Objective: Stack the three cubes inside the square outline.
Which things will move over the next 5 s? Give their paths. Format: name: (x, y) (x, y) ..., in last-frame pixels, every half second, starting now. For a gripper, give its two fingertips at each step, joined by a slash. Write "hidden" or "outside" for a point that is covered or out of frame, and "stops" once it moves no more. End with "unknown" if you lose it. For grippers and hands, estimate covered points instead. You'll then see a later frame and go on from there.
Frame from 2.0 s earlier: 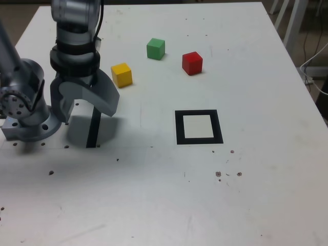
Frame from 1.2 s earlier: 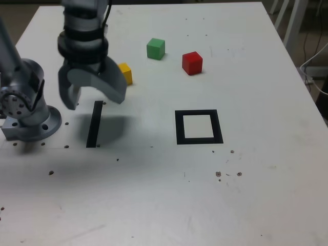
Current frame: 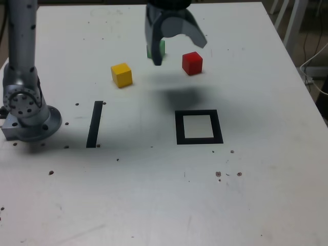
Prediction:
red cube: (192, 63) (192, 63) (192, 63) (192, 63) (192, 63) (190, 63) (188, 65) (185, 82) (182, 98) (187, 106) (193, 115)
gripper: (199, 59)/(159, 60) (209, 55)/(173, 57) (211, 58)/(178, 59) (208, 68)/(180, 67) (196, 75)/(182, 73) (194, 74)/(183, 73) (191, 74)/(180, 72) (182, 95)/(169, 92) (187, 113)/(173, 110) (196, 130)/(182, 127) (197, 134)/(184, 131)

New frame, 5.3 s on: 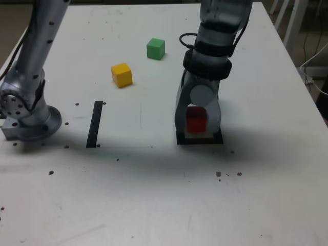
yellow cube: (121, 75) (121, 75) (121, 75) (121, 75) (122, 75) (122, 75) (122, 75) (123, 75) (123, 75) (137, 72) (151, 69)
gripper: (200, 133)/(187, 130) (228, 138)/(186, 129) (221, 123)/(178, 116) (190, 87)/(148, 84) (155, 77)/(116, 76) (143, 78)/(106, 78) (144, 83)/(112, 81) (125, 84)/(114, 83) (124, 84)/(113, 84) (131, 83)/(120, 82) (149, 79)/(137, 77)

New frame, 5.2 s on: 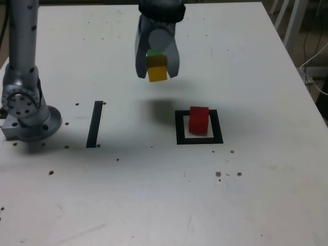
yellow cube: (157, 68) (177, 77) (189, 91) (197, 97) (198, 101) (200, 104) (202, 106) stops
gripper: (161, 78)/(148, 76) (181, 89)/(167, 86) (193, 102)/(179, 98) (201, 108)/(187, 104) (201, 112)/(187, 107) (204, 116)/(189, 111) (227, 124)/(186, 110) (220, 125)/(180, 110) (218, 111)/(178, 98) (201, 78)/(159, 69) (177, 53)/(139, 47)

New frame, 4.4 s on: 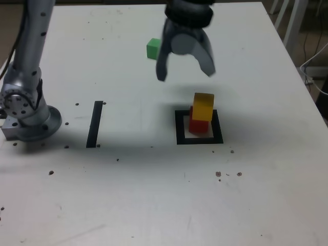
green cube: (156, 49) (156, 49) (156, 49) (156, 49) (156, 49) (156, 49) (155, 50) (155, 51) (160, 47) (170, 49) (182, 59)
gripper: (206, 85)/(164, 75) (181, 55)/(142, 49) (171, 47)/(135, 40) (173, 49)/(138, 40) (172, 56)/(141, 46) (157, 57)/(146, 54) (158, 59)/(148, 56) (159, 60)/(149, 57) (165, 55)/(154, 52) (177, 60)/(164, 56) (187, 71)/(173, 68)

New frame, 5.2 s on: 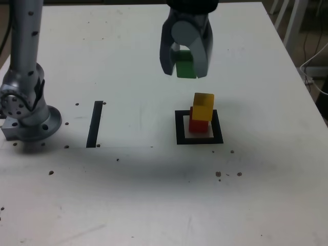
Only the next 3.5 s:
green cube: (187, 64) (193, 77) (199, 87) (200, 88) (203, 90) stops
gripper: (192, 76)/(178, 72) (200, 91)/(185, 87) (204, 100)/(190, 96) (206, 101)/(192, 96) (223, 107)/(191, 97) (233, 109)/(188, 94) (215, 84)/(168, 72) (172, 85)/(126, 74)

